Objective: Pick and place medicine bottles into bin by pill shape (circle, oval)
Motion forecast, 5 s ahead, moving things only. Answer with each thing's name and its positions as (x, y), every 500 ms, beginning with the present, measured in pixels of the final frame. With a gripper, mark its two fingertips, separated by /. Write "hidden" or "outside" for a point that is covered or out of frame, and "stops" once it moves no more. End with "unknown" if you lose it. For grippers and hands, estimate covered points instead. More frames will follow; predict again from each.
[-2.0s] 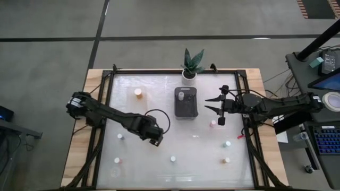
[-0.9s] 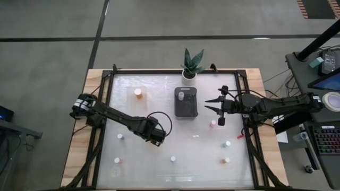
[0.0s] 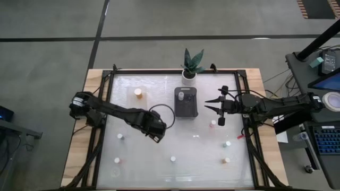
robot's left gripper: (148, 127)/(154, 131) (143, 104)/(148, 109) (135, 95)/(140, 99) (137, 95)/(142, 99) (137, 97)/(141, 101) (138, 98)/(143, 101) (138, 98)/(143, 101) (138, 96)/(144, 102) (141, 90)/(147, 96) (163, 94)/(164, 104) (163, 93)/(164, 104)

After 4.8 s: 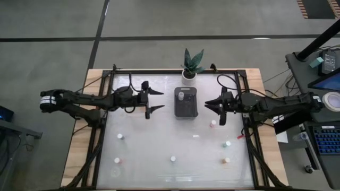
robot's right gripper: (205, 105)/(205, 103) (206, 108)/(206, 107) (218, 118)/(219, 117) (218, 123)/(221, 122) (212, 125)/(218, 121) (211, 124)/(217, 120) (211, 124)/(216, 121) (212, 124)/(215, 122) (210, 120)/(213, 117) (195, 110)/(197, 106) (190, 98)/(192, 94)

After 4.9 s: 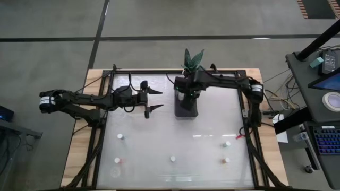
robot's left gripper: (163, 93)/(164, 104) (163, 93)/(164, 104) (163, 93)/(164, 104) (163, 93)/(164, 104) (163, 93)/(164, 104) (163, 93)/(164, 104) (163, 93)/(164, 104) (163, 93)/(164, 104) (164, 104)/(164, 115) (164, 109)/(165, 120) (168, 119)/(169, 130)
robot's right gripper: (191, 100)/(193, 96) (188, 95)/(190, 92) (188, 97)/(190, 93) (188, 96)/(190, 92) (190, 94)/(192, 90) (189, 98)/(191, 93) (184, 112)/(186, 106) (184, 119)/(185, 113) (189, 118)/(189, 112) (194, 115)/(194, 108) (197, 111)/(197, 105)

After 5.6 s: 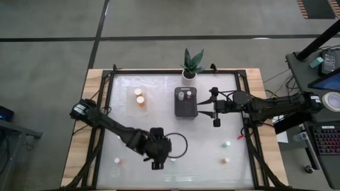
robot's left gripper: (167, 144)/(167, 155) (171, 149)/(172, 161) (173, 153)/(175, 163) (172, 153)/(174, 163) (173, 153)/(174, 163) (174, 155)/(174, 161) (174, 156)/(174, 160) (164, 135)/(165, 139) (145, 113)/(148, 115) (135, 107)/(138, 108) (134, 107)/(137, 108)

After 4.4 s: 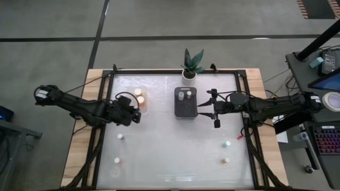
robot's left gripper: (136, 107)/(138, 108) (134, 107)/(137, 109) (131, 104)/(134, 105) (131, 101)/(134, 102) (134, 104)/(137, 105) (134, 105)/(137, 106) (134, 104)/(137, 106) (131, 104)/(137, 107) (139, 96)/(144, 101) (156, 96)/(156, 103) (156, 90)/(156, 98)
robot's right gripper: (198, 113)/(197, 107) (198, 113)/(197, 107) (198, 113)/(197, 107) (198, 113)/(197, 107) (198, 113)/(197, 107) (198, 113)/(197, 107) (198, 113)/(197, 107) (198, 113)/(198, 107) (198, 113)/(198, 107) (198, 99)/(199, 93) (199, 93)/(200, 87)

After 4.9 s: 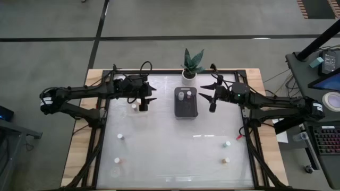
robot's left gripper: (156, 91)/(156, 98) (156, 90)/(156, 98) (156, 93)/(156, 100) (158, 91)/(159, 98) (160, 90)/(162, 97) stops
robot's right gripper: (199, 93)/(200, 87) (198, 92)/(200, 87) (198, 96)/(199, 91) (200, 109)/(201, 105) (204, 123)/(204, 121) (210, 133)/(213, 131) (221, 134)/(224, 132) (229, 143)/(235, 140) (226, 146)/(233, 142) (225, 146)/(231, 143) (226, 145)/(230, 144)

